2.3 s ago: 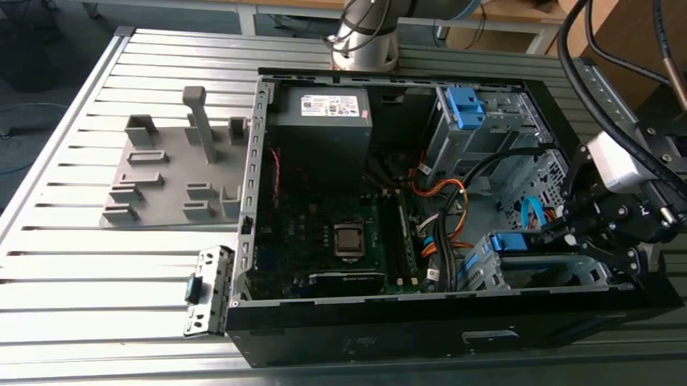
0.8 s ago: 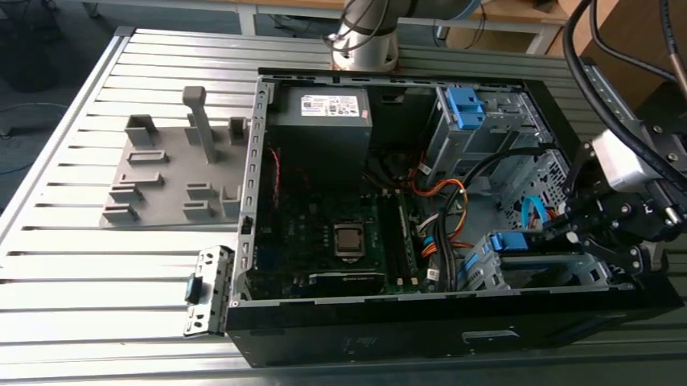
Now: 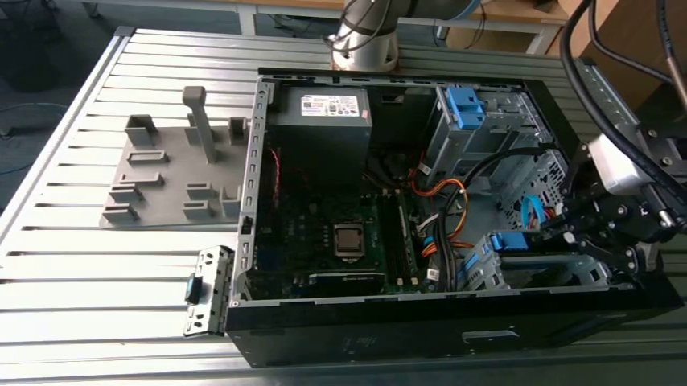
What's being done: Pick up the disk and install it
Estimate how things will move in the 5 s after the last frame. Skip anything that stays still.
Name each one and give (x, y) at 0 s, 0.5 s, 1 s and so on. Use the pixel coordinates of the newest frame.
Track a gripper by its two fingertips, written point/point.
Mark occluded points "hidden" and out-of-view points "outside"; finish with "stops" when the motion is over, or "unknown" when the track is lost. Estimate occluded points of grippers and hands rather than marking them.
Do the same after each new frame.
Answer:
gripper: (555, 230)/(556, 236) (553, 231)/(555, 237) (552, 232)/(554, 238) (552, 233)/(553, 239) (553, 228)/(557, 239) (558, 222)/(562, 234) (557, 228)/(557, 229) (555, 233)/(555, 233) (557, 235)/(557, 235) (567, 227)/(567, 228) (574, 225)/(574, 225)

